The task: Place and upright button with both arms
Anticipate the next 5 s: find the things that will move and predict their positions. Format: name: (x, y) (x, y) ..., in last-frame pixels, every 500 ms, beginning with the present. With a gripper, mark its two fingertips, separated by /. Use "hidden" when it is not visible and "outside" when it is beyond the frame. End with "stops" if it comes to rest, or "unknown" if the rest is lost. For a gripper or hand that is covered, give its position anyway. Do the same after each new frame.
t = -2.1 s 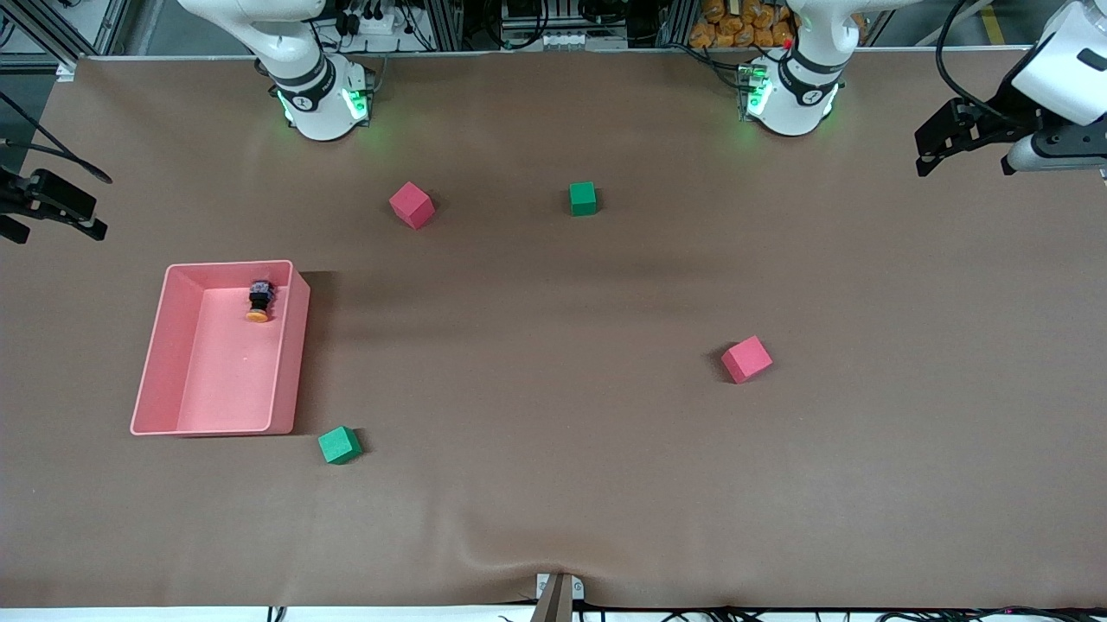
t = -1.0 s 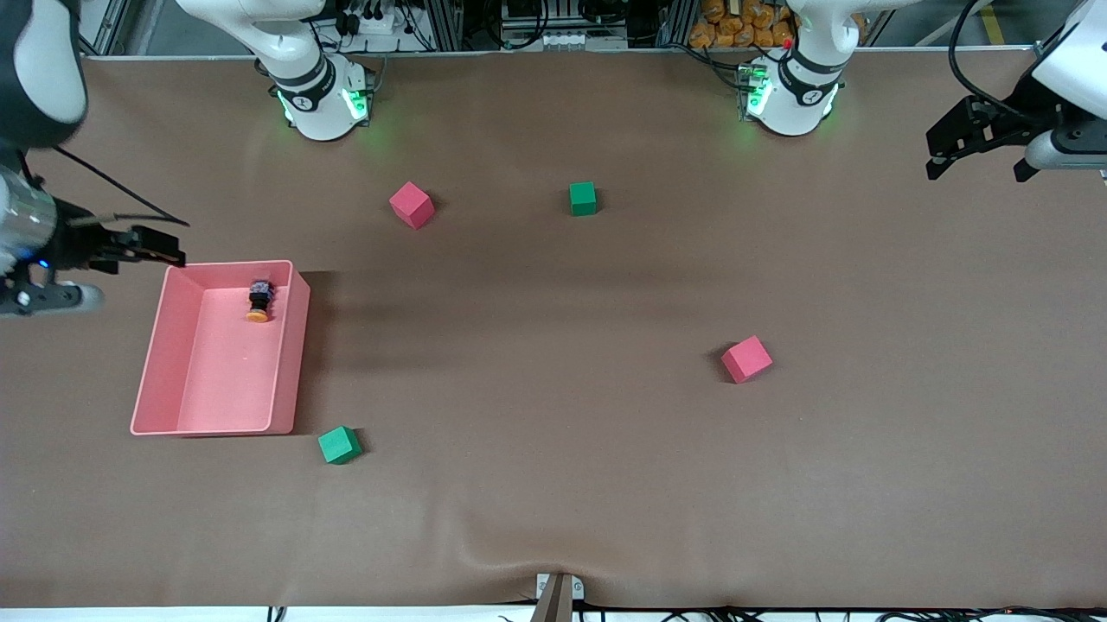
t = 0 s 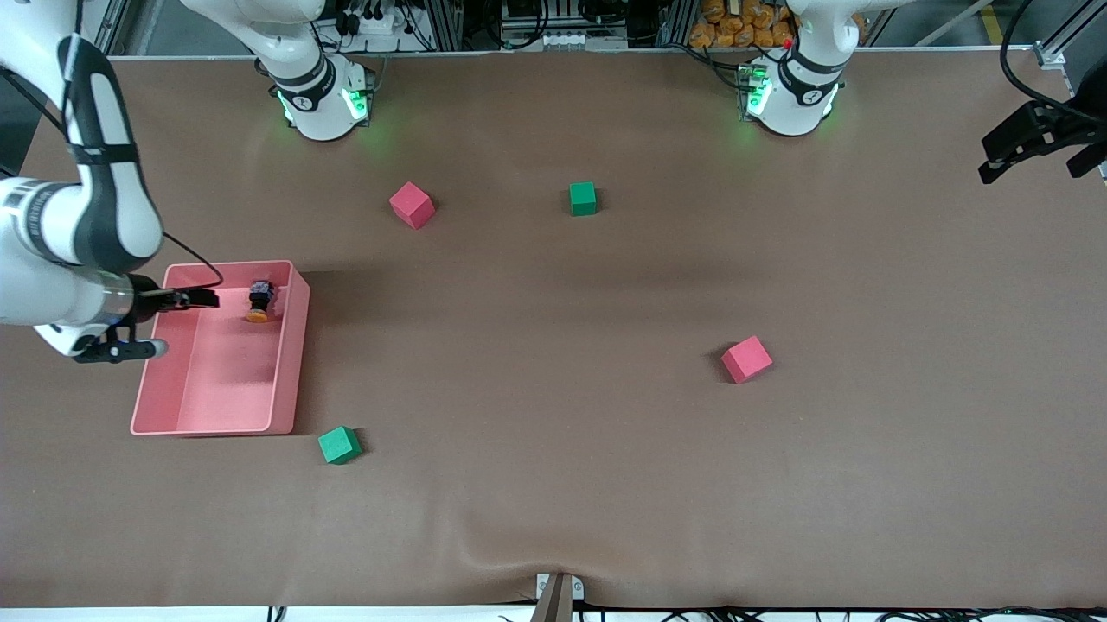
black button with orange cap: (259, 301) (259, 301) (259, 301) (259, 301) (259, 301) (254, 304) (240, 311) (233, 318) (320, 335) (433, 333) (546, 330)
robot's left gripper: (986, 178)/(1068, 171) (986, 186)/(1066, 178) (987, 204)/(1067, 196) (984, 209)/(1063, 202) (981, 212)/(1059, 205) (971, 212)/(1050, 206) (943, 212)/(1021, 210) (945, 219)/(1022, 217) (941, 233)/(1016, 231) (912, 269)/(982, 267) (864, 303)/(925, 305)
robot's right gripper: (166, 305)/(214, 301) (205, 307)/(249, 303) (223, 299)/(266, 296) (224, 299)/(267, 295) (240, 295)/(266, 293) (245, 295)/(263, 293) (229, 307)/(248, 305) (203, 311)/(224, 306) (310, 333)/(332, 322) (440, 329)/(461, 322) (540, 326)/(559, 322)

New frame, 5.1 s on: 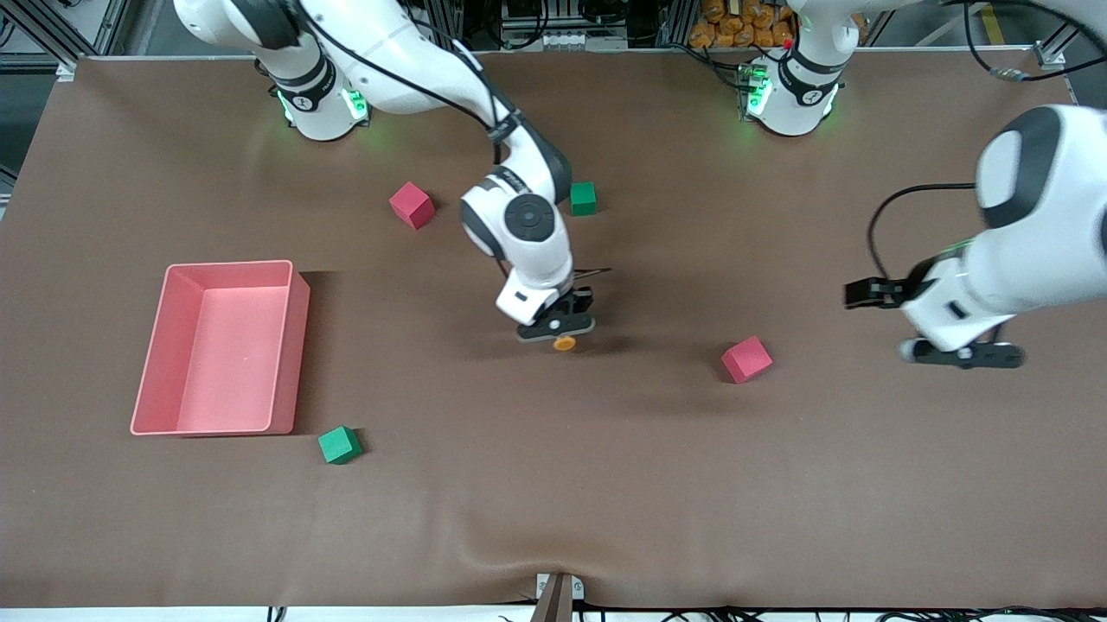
black button with orange cap: (564, 330) (586, 326) (588, 325) (588, 325) (588, 325) (588, 325) hidden hidden hidden (571, 335) (562, 333)
robot's left gripper: (849, 304)/(910, 307) (770, 304)/(827, 308) (707, 302)/(760, 305) (631, 327)/(679, 321) (598, 336)/(642, 326) (578, 326)/(620, 319) (567, 322)/(603, 316) (571, 318)/(593, 314) (570, 325)/(589, 321) (557, 333)/(577, 327) (525, 323)/(545, 315)
robot's right gripper: (550, 323)/(569, 320) (571, 321)/(602, 316) (486, 325)/(541, 319) (321, 315)/(379, 305) (167, 261)/(230, 254) (80, 225)/(150, 223) (26, 222)/(91, 217) (72, 219)/(137, 220) (55, 213)/(127, 213) (44, 219)/(118, 218) (48, 225)/(121, 224)

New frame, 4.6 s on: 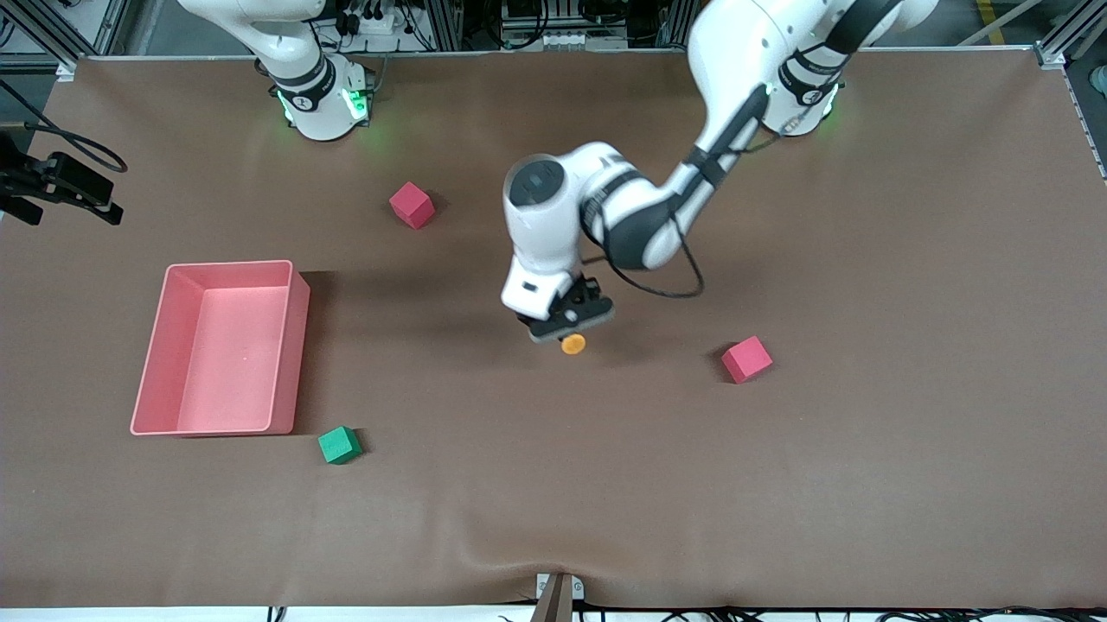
black button with orange cap: (571, 335) (561, 333) (550, 331) (545, 331) stops
robot's left gripper: (551, 330)/(572, 323) (528, 325)/(548, 317) (541, 343)/(560, 336) (537, 345)/(556, 340) (529, 338)/(559, 330) (498, 285)/(538, 265) (507, 249)/(553, 221) (687, 302)/(738, 263) (900, 328)/(951, 290) (996, 257)/(1066, 235) (1011, 198)/(1085, 182)

